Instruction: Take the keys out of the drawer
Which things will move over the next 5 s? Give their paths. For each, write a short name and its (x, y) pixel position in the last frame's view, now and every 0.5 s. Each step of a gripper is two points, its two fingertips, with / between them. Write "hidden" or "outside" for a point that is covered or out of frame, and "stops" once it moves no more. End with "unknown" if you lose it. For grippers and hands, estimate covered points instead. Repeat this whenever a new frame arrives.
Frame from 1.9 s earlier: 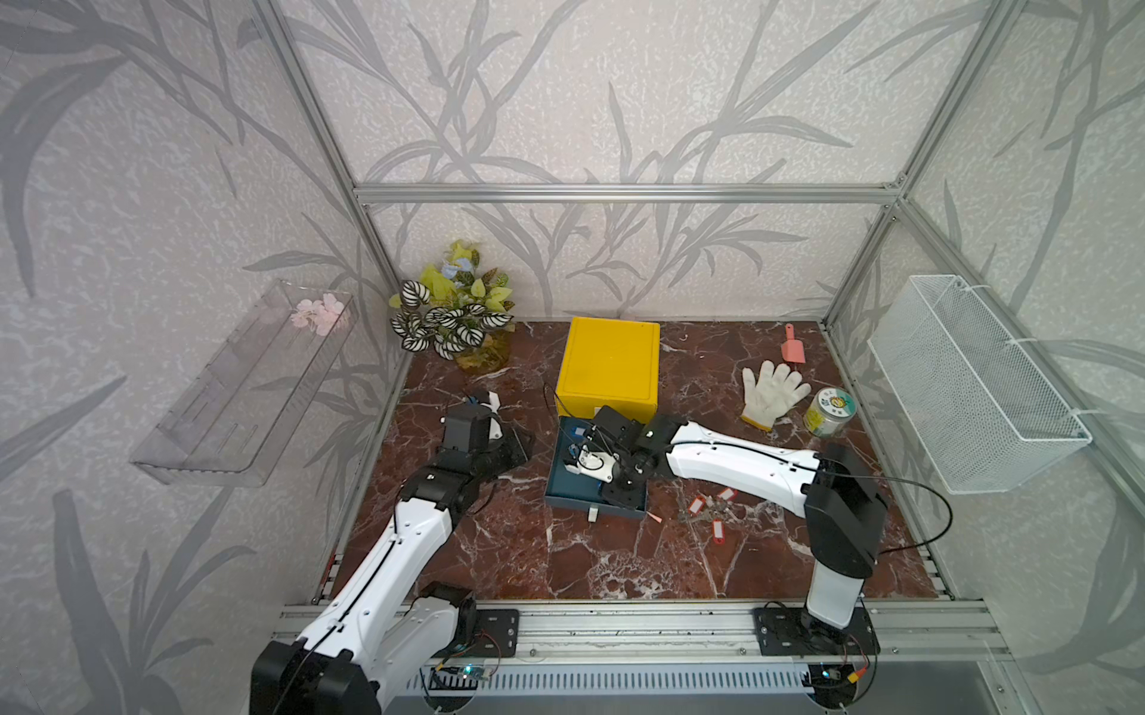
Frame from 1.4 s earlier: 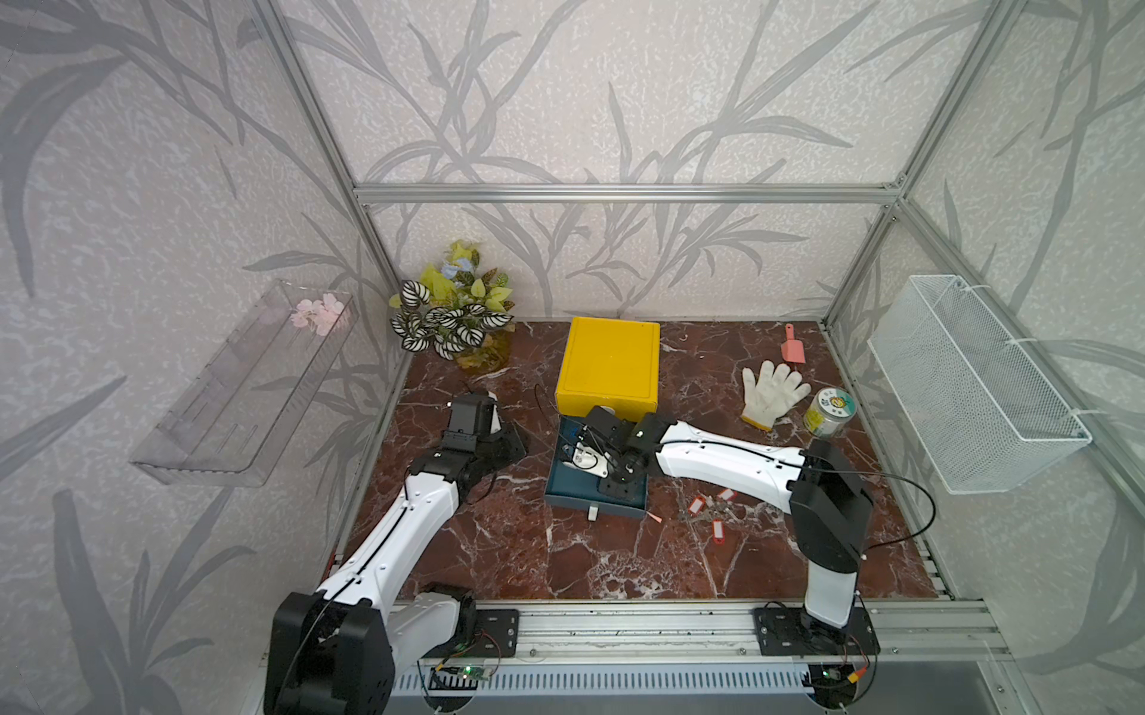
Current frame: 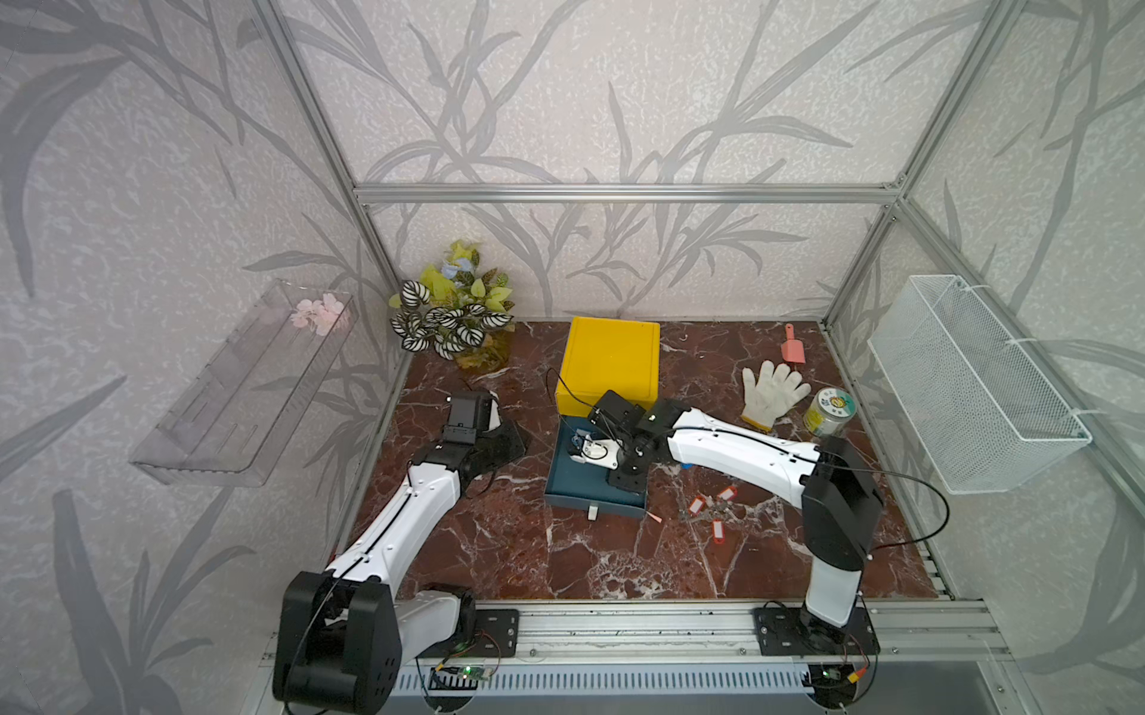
key with blue tag: (580, 438) (580, 438) hidden hidden hidden (603, 467) hidden hidden hidden (683, 467) hidden
robot's right gripper: (617, 484)/(621, 466) (626, 493)/(627, 474) (619, 490)/(620, 472) (616, 463)/(617, 454) (616, 458)/(617, 456) (617, 457)/(617, 455) (625, 444)/(626, 442) (693, 428)/(695, 426) (689, 447)/(691, 446) (682, 452)/(687, 449) (668, 427)/(684, 418)

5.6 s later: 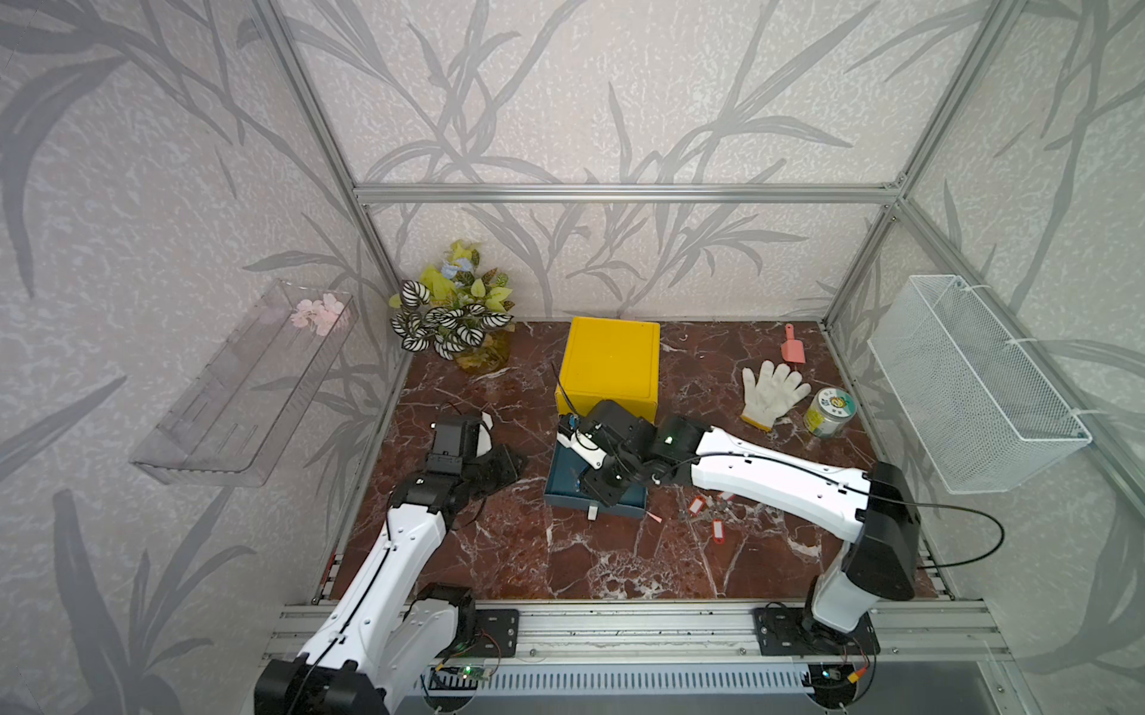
robot's right gripper: (583, 489)/(596, 473) (577, 485)/(593, 473) (571, 488)/(587, 476) (583, 480)/(591, 473) (593, 468)/(595, 467) (597, 460)/(598, 459) (593, 466)/(605, 456) (587, 478)/(600, 466) (595, 496)/(605, 480) (604, 471)/(607, 467) (605, 463)/(606, 461)

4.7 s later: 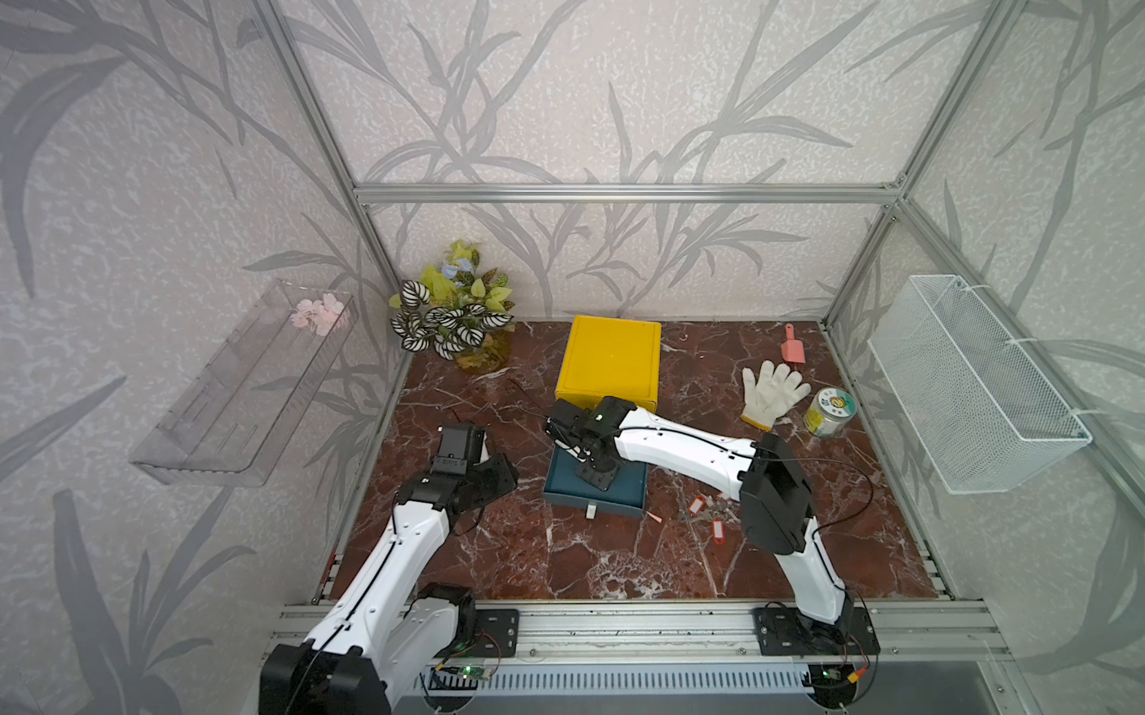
robot's right gripper: (605, 467)/(606, 465) (606, 467)/(607, 465) (599, 462)/(605, 455) (595, 503)/(605, 487) (609, 477)/(617, 459) (620, 458)/(628, 442) (617, 482)/(624, 464) (624, 499)/(629, 479) (635, 478)/(638, 459) (637, 466)/(639, 457) (645, 465)/(648, 454)

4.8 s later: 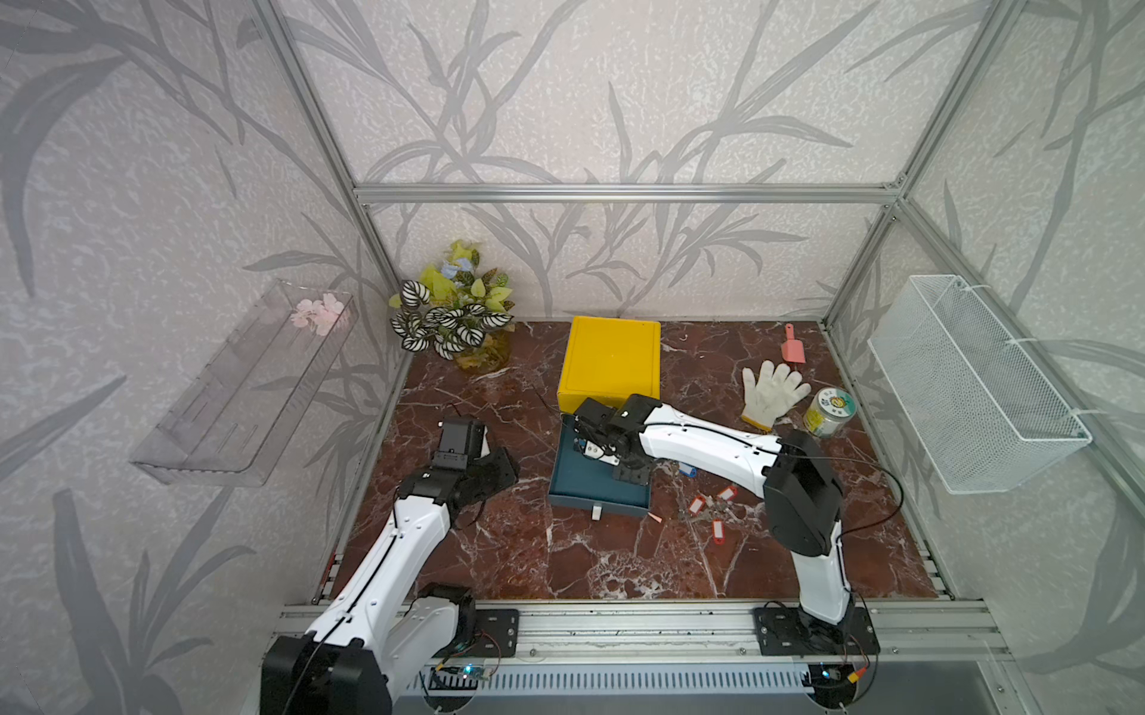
teal drawer: (601, 467) (608, 467) stops
robot's left gripper: (507, 474)/(520, 467) (506, 473)/(519, 466) (506, 473)/(519, 466) (506, 472)/(519, 465) (506, 471)/(519, 464) (520, 469)/(532, 464) (540, 488)/(551, 483) (568, 533)/(580, 532) (584, 548)/(597, 550) (581, 532)/(594, 534) (571, 523)/(585, 524)

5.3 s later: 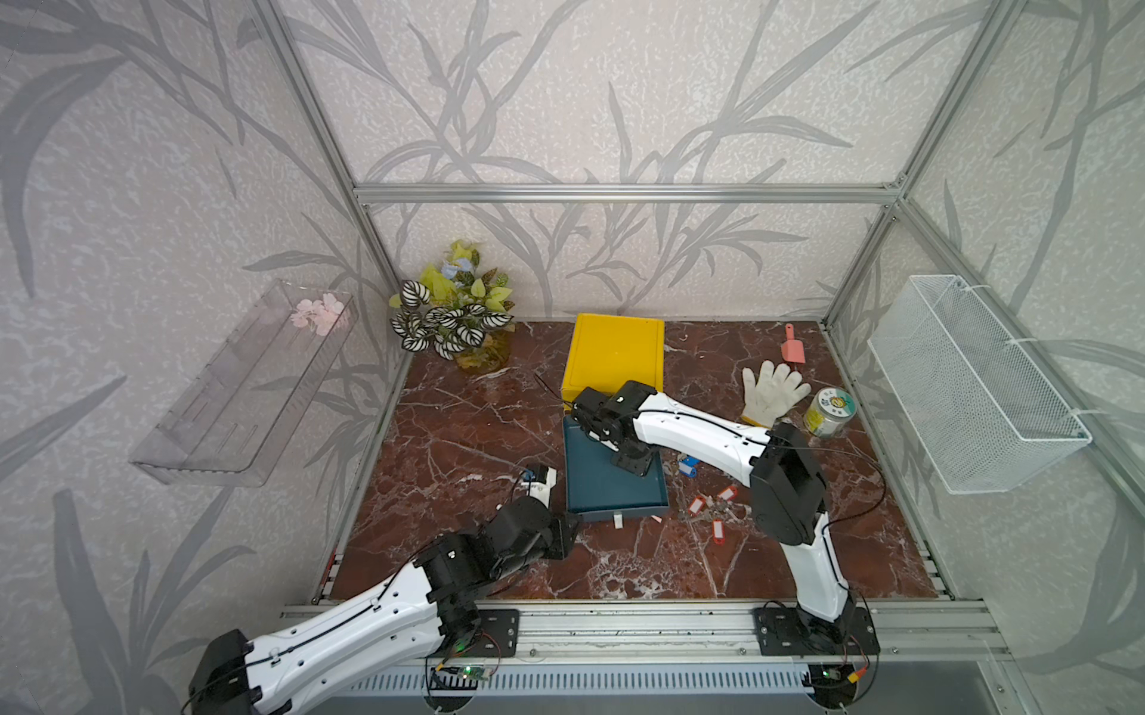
robot's left gripper: (566, 518)/(581, 519) (548, 505)/(563, 504) (526, 475)/(537, 468) (553, 443)/(562, 438) (558, 431)/(565, 427) (560, 434)/(566, 432) (564, 430)/(567, 429) (564, 426)/(566, 425) (568, 427)/(569, 427) (570, 419)/(570, 419) (571, 406)/(571, 405)

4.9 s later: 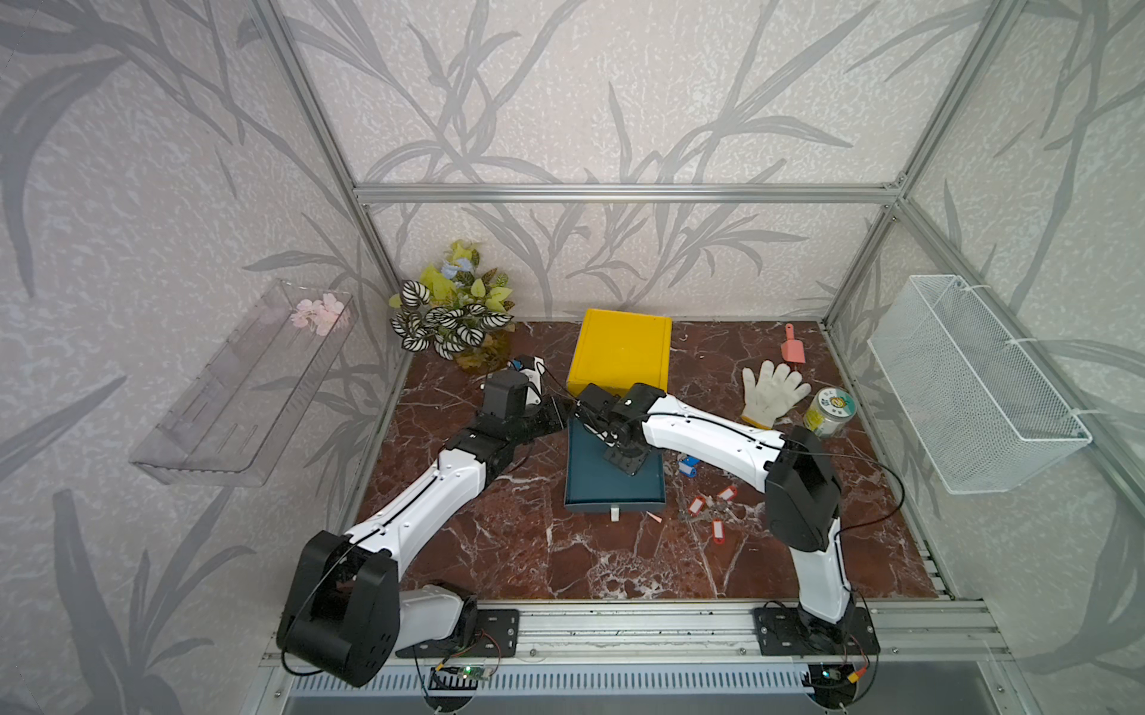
teal drawer: (614, 461) (614, 461) (614, 461) (611, 458) (608, 455) (607, 447) (608, 436) (615, 409) (619, 395) stops
robot's left gripper: (573, 405)/(573, 404) (557, 434)/(558, 433) (576, 530)/(577, 530) (580, 523)/(581, 523) (571, 501)/(571, 500) (573, 488)/(574, 488) (581, 470)/(583, 470) (599, 437)/(600, 437) (603, 415)/(606, 415) (595, 414)/(600, 413) (596, 428)/(600, 427)
robot's right gripper: (635, 450)/(636, 448) (635, 450)/(636, 448) (634, 449)/(635, 447) (632, 447)/(633, 445) (632, 446)/(633, 445) (632, 446)/(633, 444) (667, 422)/(669, 420) (723, 447)/(725, 446) (696, 461)/(708, 458) (689, 426)/(701, 423) (647, 333)/(654, 331)

